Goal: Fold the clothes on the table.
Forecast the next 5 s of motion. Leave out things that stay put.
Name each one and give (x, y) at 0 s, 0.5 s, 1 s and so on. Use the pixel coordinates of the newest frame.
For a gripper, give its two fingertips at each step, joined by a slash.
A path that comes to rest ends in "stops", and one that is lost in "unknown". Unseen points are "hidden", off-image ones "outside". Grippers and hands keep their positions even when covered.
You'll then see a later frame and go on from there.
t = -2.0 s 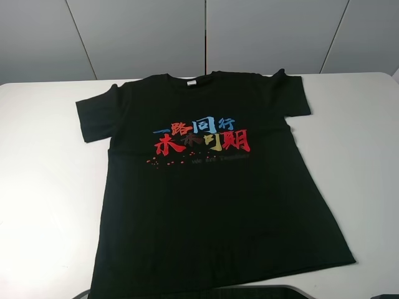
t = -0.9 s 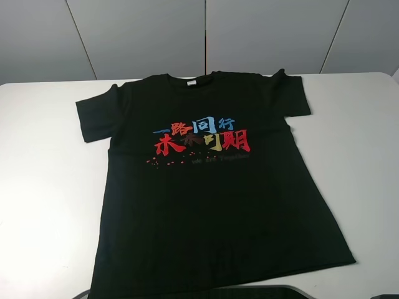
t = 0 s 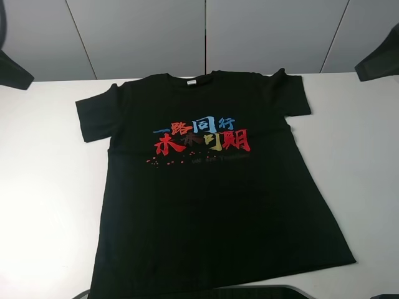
left gripper: (28, 87)/(33, 78) (82, 135)/(87, 128) (112, 160)/(117, 154) (115, 169)/(124, 155) (116, 173)/(126, 152) (119, 162)/(123, 155) stops
right gripper: (355, 68)/(360, 80) (306, 101)/(311, 109) (284, 116)/(289, 122) (282, 116)/(288, 122) (281, 115)/(286, 122) (280, 114)/(286, 121) (277, 131)/(283, 136) (272, 128)/(278, 134) (271, 135)/(277, 145) (272, 136)/(278, 150) (275, 135)/(279, 141)

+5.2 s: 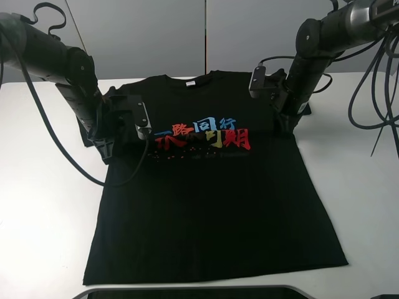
black printed T-shirt: (208, 179) (209, 173) (210, 163) (213, 129) (214, 86) (208, 74) (204, 103) (207, 143) (206, 153) (203, 150) (200, 147)
left gripper: (120, 159)/(123, 156) (121, 155)/(124, 151) (123, 147)/(126, 144) (127, 94)/(130, 91) (123, 55)/(126, 52) (105, 49)/(108, 45) (89, 81)/(92, 77) (93, 129)/(97, 125) (101, 150)/(104, 146) (115, 140)/(118, 136) (130, 129)/(132, 125)
right gripper: (276, 135)/(280, 138) (276, 119)/(281, 122) (281, 98)/(285, 101) (285, 66)/(289, 69) (296, 30)/(301, 33) (308, 24)/(312, 28) (313, 63)/(318, 68) (317, 125)/(322, 132) (309, 143)/(314, 149) (298, 135)/(302, 141) (286, 128)/(291, 132)

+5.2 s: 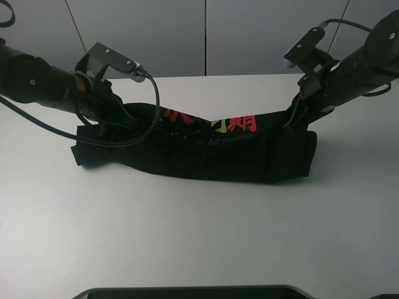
left gripper: (134, 126)/(137, 122) (126, 126)/(131, 113) (119, 125)/(133, 113) (92, 116)/(126, 116) (91, 136)/(121, 134) (89, 142)/(117, 141) (86, 145)/(114, 143) stops
right gripper: (282, 125)/(287, 129) (279, 121)/(284, 127) (266, 117)/(288, 126) (267, 121)/(308, 119) (281, 129)/(322, 132) (283, 141)/(326, 142) (281, 153)/(326, 150) (280, 155)/(319, 156) (278, 150)/(299, 152) (277, 146)/(283, 148) (281, 136)/(286, 138)

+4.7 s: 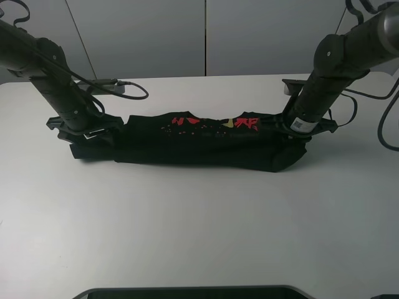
black printed T-shirt: (197, 141) (194, 140) (176, 135) (159, 136) (151, 140) (149, 141) stops
left gripper: (87, 146)/(114, 146) (87, 146)/(114, 146) (86, 146)/(114, 146) (86, 146)/(114, 146) (86, 145)/(114, 145) (83, 138)/(115, 135) (78, 108)/(113, 108) (73, 93)/(109, 94) (68, 90)/(104, 94) (61, 92)/(93, 95) (45, 110)/(57, 103)
right gripper: (277, 145)/(282, 147) (271, 130)/(276, 132) (219, 112)/(224, 115) (173, 114)/(178, 117) (147, 130)/(152, 132) (145, 133)/(150, 135) (118, 120)/(123, 125) (130, 111)/(135, 115) (172, 106)/(178, 106) (219, 104)/(225, 102) (284, 111)/(289, 121)

